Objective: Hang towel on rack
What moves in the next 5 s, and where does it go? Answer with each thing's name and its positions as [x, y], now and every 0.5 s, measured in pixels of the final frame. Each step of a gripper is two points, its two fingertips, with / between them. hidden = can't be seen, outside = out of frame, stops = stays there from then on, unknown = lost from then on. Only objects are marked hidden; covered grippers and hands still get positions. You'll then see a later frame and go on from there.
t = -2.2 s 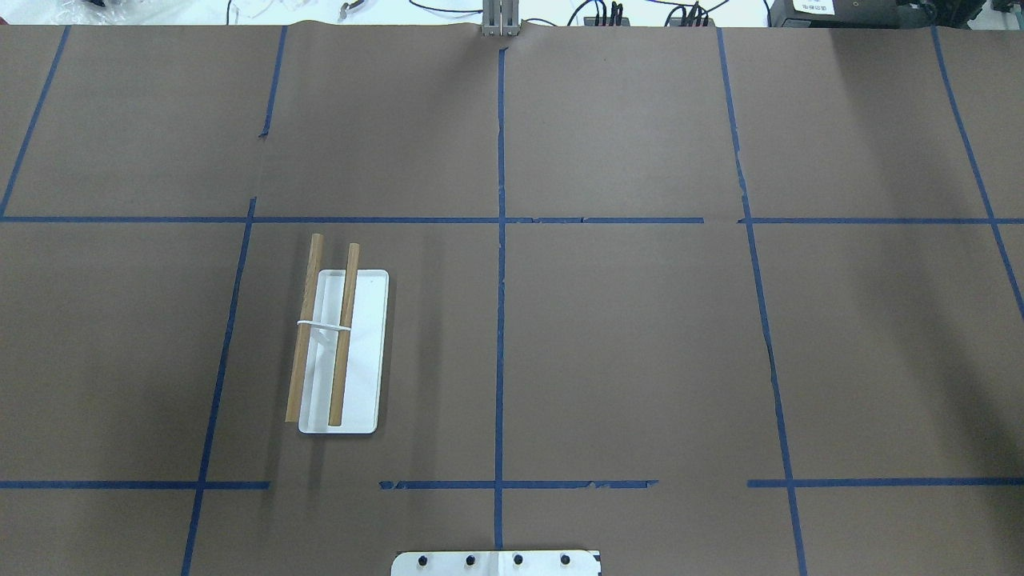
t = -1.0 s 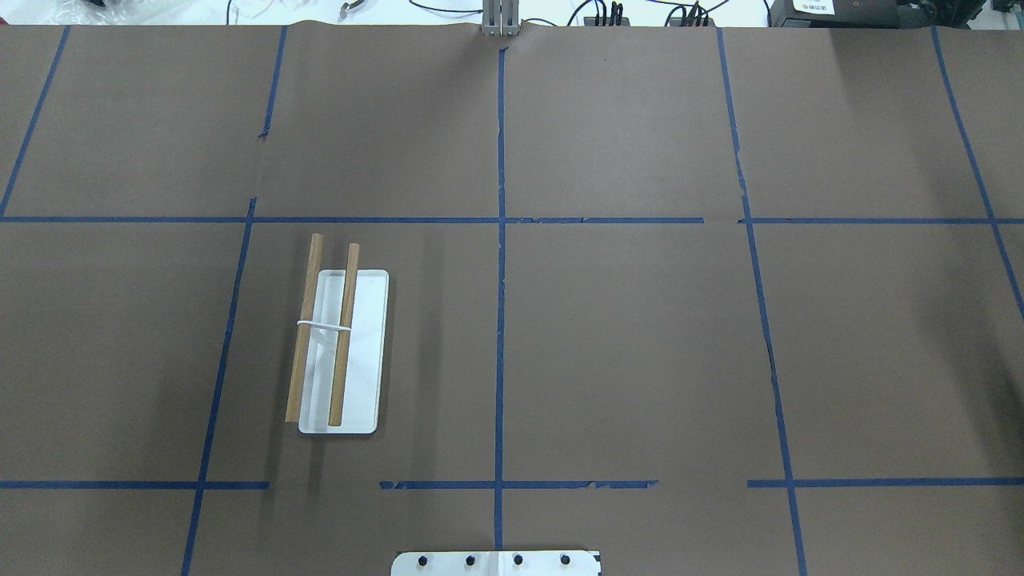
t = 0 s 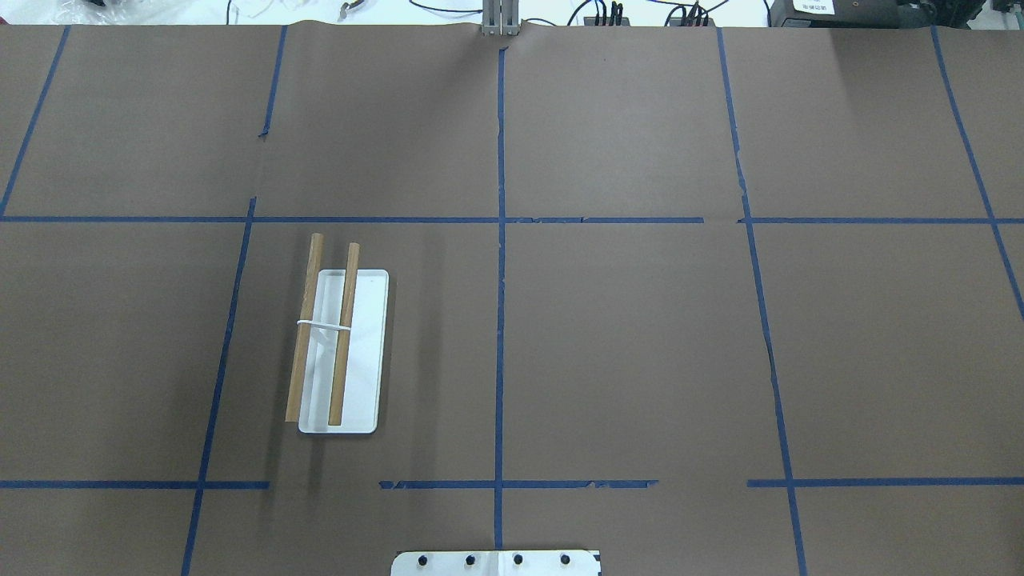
purple towel: hidden hidden hidden hidden hidden hidden [896, 219] [678, 232] [584, 265] [515, 303] [471, 327]
robot's left gripper: outside outside outside outside outside outside outside [82, 173]/[129, 158] [279, 215]/[332, 178] [357, 226]/[413, 179] [398, 246]/[455, 195]
robot's right gripper: outside outside outside outside outside outside [988, 177]/[989, 177] [720, 166]/[721, 167] [550, 224]/[552, 225] [480, 257]/[482, 258] [462, 266]/[464, 267]

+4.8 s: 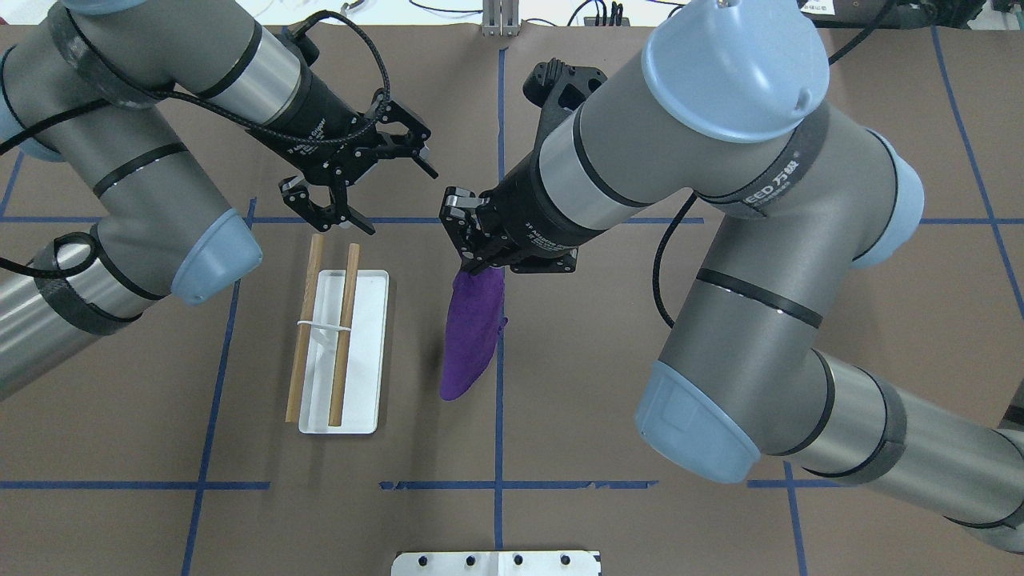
purple towel: [472, 326] [469, 328] [466, 330] [465, 332] [466, 332] [466, 333] [431, 329] [398, 326] [343, 315] [324, 300] [326, 296]
robot's left gripper: [382, 233]/[440, 183] [421, 264]/[475, 218] [448, 263]/[467, 246] [451, 267]/[470, 250] [461, 265]/[463, 263] [456, 267]/[458, 266] [427, 275]/[428, 274] [333, 278]/[334, 277] [249, 268]/[250, 267] [225, 267]/[226, 266] [205, 279]/[228, 268]
robot's right gripper: [465, 264]/[467, 265] [460, 269]/[462, 270] [460, 271]/[461, 272] [458, 271]/[460, 272] [459, 271]/[461, 272] [450, 261]/[479, 270] [482, 258]/[558, 282] [542, 257]/[618, 283] [587, 253]/[660, 280] [620, 254]/[691, 282] [640, 258]/[710, 287]

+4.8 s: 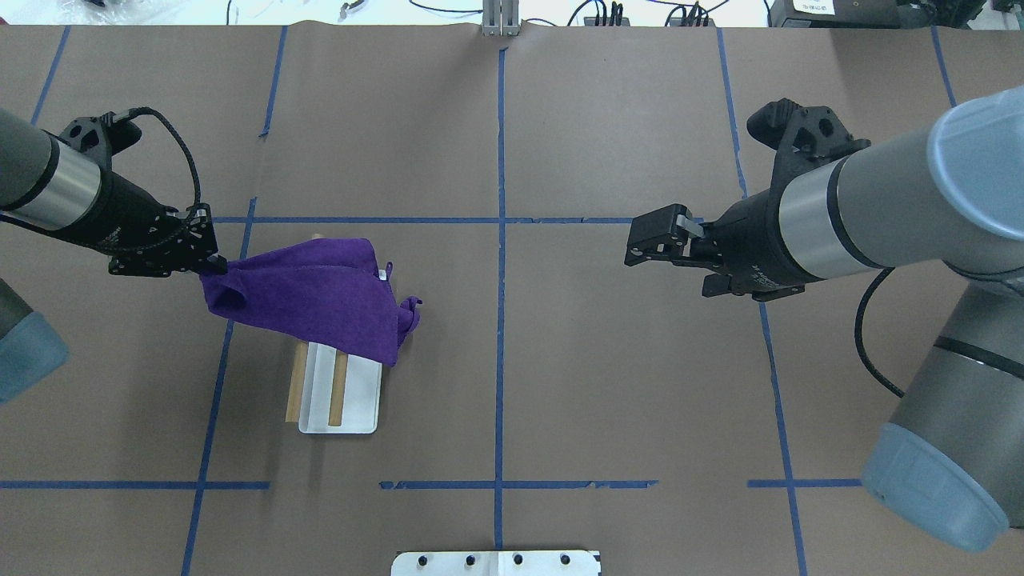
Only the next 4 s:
purple towel: [320, 294] [336, 299] [347, 302] stops
robot's left gripper: [216, 272]/[224, 268] [178, 292]/[230, 268] [106, 285]/[168, 279] outside/[14, 238] outside outside outside outside outside
robot's right gripper: [632, 257]/[702, 285] [679, 254]/[748, 283] [815, 274]/[888, 282] [993, 265]/outside outside outside outside outside outside

